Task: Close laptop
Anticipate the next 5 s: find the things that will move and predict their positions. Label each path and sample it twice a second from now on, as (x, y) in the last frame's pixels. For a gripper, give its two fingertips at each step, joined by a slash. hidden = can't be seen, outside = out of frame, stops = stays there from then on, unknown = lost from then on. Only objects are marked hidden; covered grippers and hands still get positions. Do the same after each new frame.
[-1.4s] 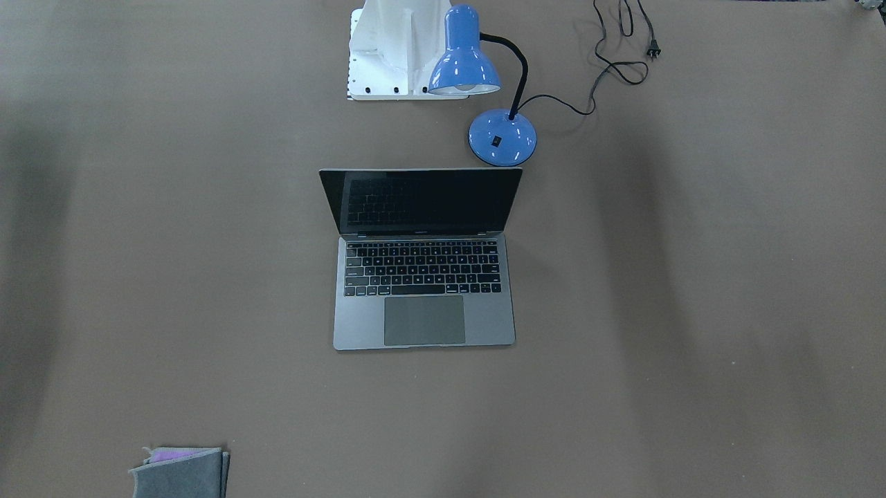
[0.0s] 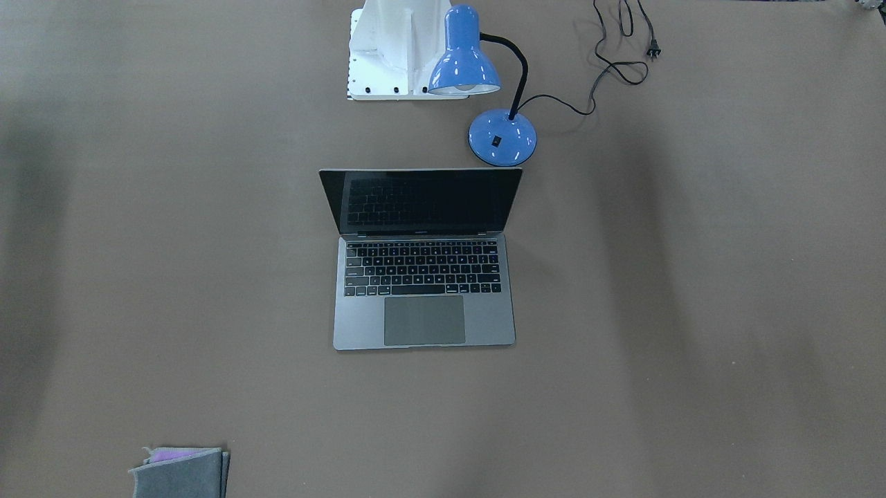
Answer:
robot's left gripper: outside outside outside outside/(864, 245) (781, 228)/(731, 223) (658, 202)/(614, 197) (599, 181)/(557, 179) (558, 162)/(516, 161) (521, 154)/(481, 154) (482, 155)/(479, 155) (464, 170)/(464, 170)
robot's right gripper: outside outside outside outside (56, 222)/(5, 244) (156, 169)/(106, 185) (238, 153)/(191, 164) (311, 136)/(266, 147) (349, 129)/(308, 140) (356, 135)/(351, 136) (367, 150)/(367, 150)

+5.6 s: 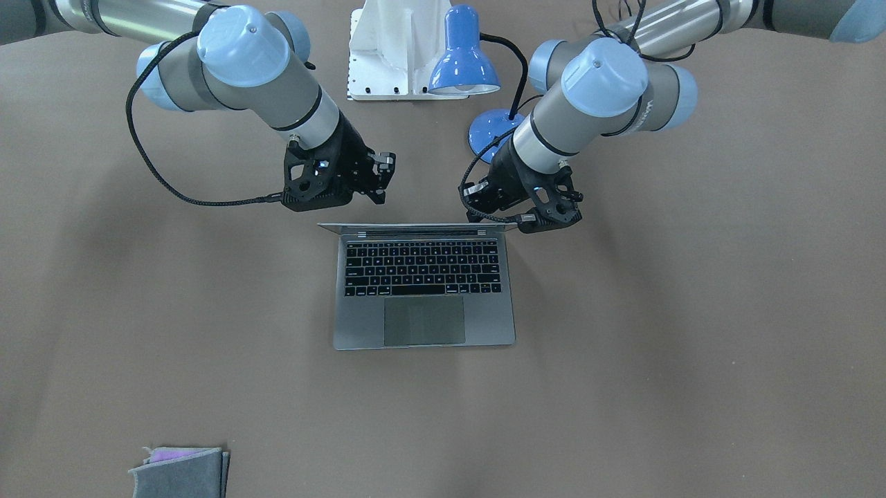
robot's left gripper: (471, 219)/(471, 219) (468, 256)/(468, 256) (478, 298)/(478, 298) (479, 310)/(479, 310) (473, 314)/(473, 314) (470, 307)/(470, 307) (506, 292)/(485, 297) (637, 270)/(587, 279) (825, 243)/(766, 249) outside outside
robot's right gripper: (383, 199)/(383, 199) (389, 265)/(389, 265) (387, 305)/(387, 305) (394, 310)/(394, 310) (393, 312)/(393, 312) (387, 311)/(375, 311) (311, 310)/(256, 312) (124, 290)/(56, 294) outside outside outside

